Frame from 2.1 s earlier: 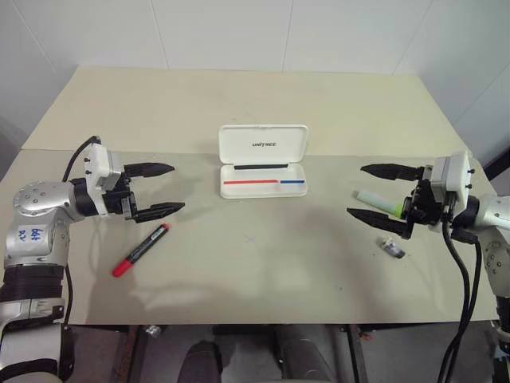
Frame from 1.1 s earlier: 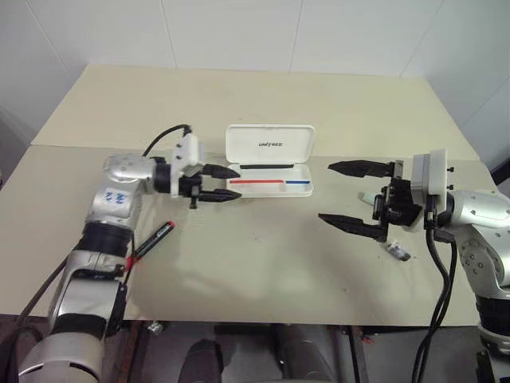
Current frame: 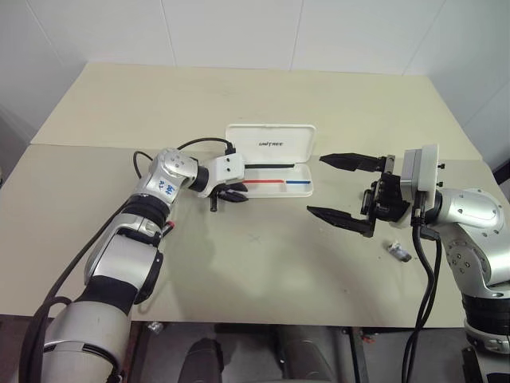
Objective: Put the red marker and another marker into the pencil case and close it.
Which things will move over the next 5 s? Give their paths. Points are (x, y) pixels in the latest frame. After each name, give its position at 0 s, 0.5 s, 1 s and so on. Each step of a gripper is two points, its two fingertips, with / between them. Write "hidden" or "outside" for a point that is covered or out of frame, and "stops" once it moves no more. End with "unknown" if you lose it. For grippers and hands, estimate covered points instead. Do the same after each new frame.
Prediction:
white pencil case: (269, 161) (276, 152) (277, 207) (268, 207) (270, 207) (265, 211) (260, 212) (264, 212) (256, 212) (252, 212) (260, 211)
red and black marker: (147, 247) (147, 247) hidden hidden hidden (143, 249) (139, 251) (143, 249) (154, 234) (176, 222) (234, 222)
small black and white eraser: (399, 252) (399, 252) hidden (398, 251) (400, 252) (396, 250) (391, 248) (394, 250) (386, 246) (382, 244) (391, 247)
left gripper: (248, 190)/(249, 199) (249, 185)/(250, 191) (245, 239)/(245, 246) (239, 242)/(240, 247) (249, 241)/(247, 259) (227, 235)/(225, 263) (155, 232)/(162, 269) (139, 245)/(149, 268) (149, 231)/(156, 248) (170, 220)/(173, 232) (226, 219)/(227, 231)
right gripper: (319, 159)/(307, 207) (324, 163)/(311, 210) (338, 199)/(325, 241) (335, 191)/(324, 235) (329, 188)/(316, 232) (316, 183)/(307, 229) (292, 171)/(289, 221) (280, 168)/(280, 223) (282, 169)/(280, 222) (286, 170)/(282, 221) (305, 178)/(298, 225)

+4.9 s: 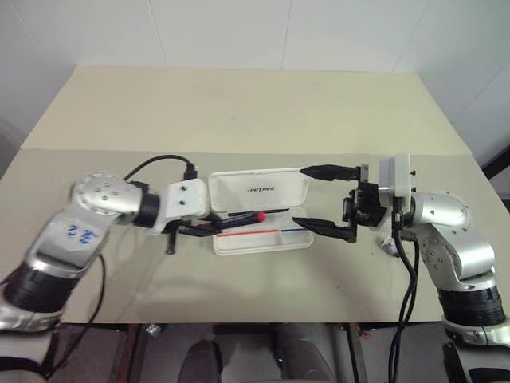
white pencil case: (261, 211) (260, 211) (261, 211) (259, 212) (257, 212) (252, 212) (247, 212) (247, 212) (250, 213) stops
red and black marker: (228, 223) (257, 217) (261, 218) (260, 218) (260, 219) (256, 218) stops
green highlighter: hidden (382, 202) (382, 202) (380, 201) (379, 200) (372, 198) (363, 196) (326, 215) (265, 237) (243, 246) (244, 239)
small black and white eraser: (391, 247) hidden hidden hidden (386, 243) (382, 240) (376, 236) (377, 237) (379, 239) hidden hidden
left gripper: (221, 220)/(222, 232) (248, 215)/(250, 224) (261, 211)/(264, 231) (255, 193)/(253, 226) (249, 174)/(242, 221) (233, 178)/(225, 226) (221, 181)/(215, 229) (207, 202)/(201, 246) (203, 213)/(196, 256) (190, 226)/(184, 267) (184, 235)/(179, 277)
right gripper: (300, 171)/(292, 219) (328, 205)/(323, 251) (332, 199)/(323, 245) (355, 194)/(344, 230) (379, 189)/(365, 216) (384, 190)/(372, 210) (378, 195)/(370, 208) (341, 211)/(339, 228) (281, 227)/(281, 247) (257, 235)/(261, 253) (255, 230)/(259, 246)

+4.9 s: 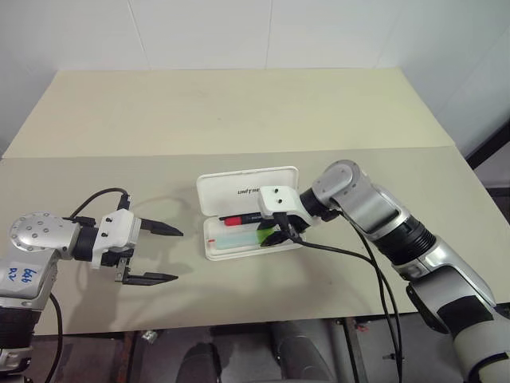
small black and white eraser: hidden hidden hidden (387, 245) (389, 246) (389, 245) (388, 243) (349, 227) (294, 231) (293, 236) (293, 239)
left gripper: (183, 235)/(178, 277) (185, 236)/(180, 278) (196, 234)/(190, 276) (210, 231)/(202, 273) (218, 230)/(211, 272) (220, 229)/(211, 270) (221, 228)/(212, 269) (216, 225)/(207, 267) (211, 223)/(204, 264) (210, 222)/(204, 263) (208, 219)/(204, 260)
right gripper: (257, 229)/(261, 245) (250, 232)/(254, 248) (277, 220)/(275, 242) (309, 206)/(301, 233) (355, 208)/(340, 231) (371, 224)/(363, 239) (383, 237)/(381, 244) (347, 221)/(343, 230) (292, 223)/(289, 235) (289, 222)/(291, 248) (292, 215)/(297, 252)

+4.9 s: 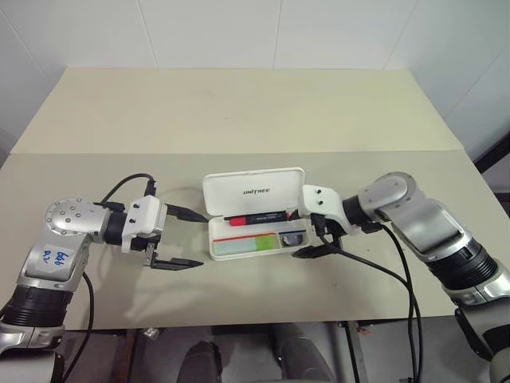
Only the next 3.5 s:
white pencil case: (257, 214) (259, 213) (260, 213) (262, 213) (263, 218) (265, 229) (266, 233) (265, 233)
left gripper: (209, 221)/(204, 263) (202, 210)/(202, 251) (198, 187)/(198, 211) (193, 163)/(195, 170) (213, 179)/(215, 182) (231, 211)/(232, 214) (237, 220)/(238, 224) (241, 208)/(241, 212)
right gripper: (287, 220)/(292, 255) (314, 192)/(316, 237) (319, 187)/(319, 230) (324, 181)/(321, 223) (324, 177)/(319, 219) (322, 176)/(316, 217) (319, 180)/(311, 221) (315, 187)/(307, 226)

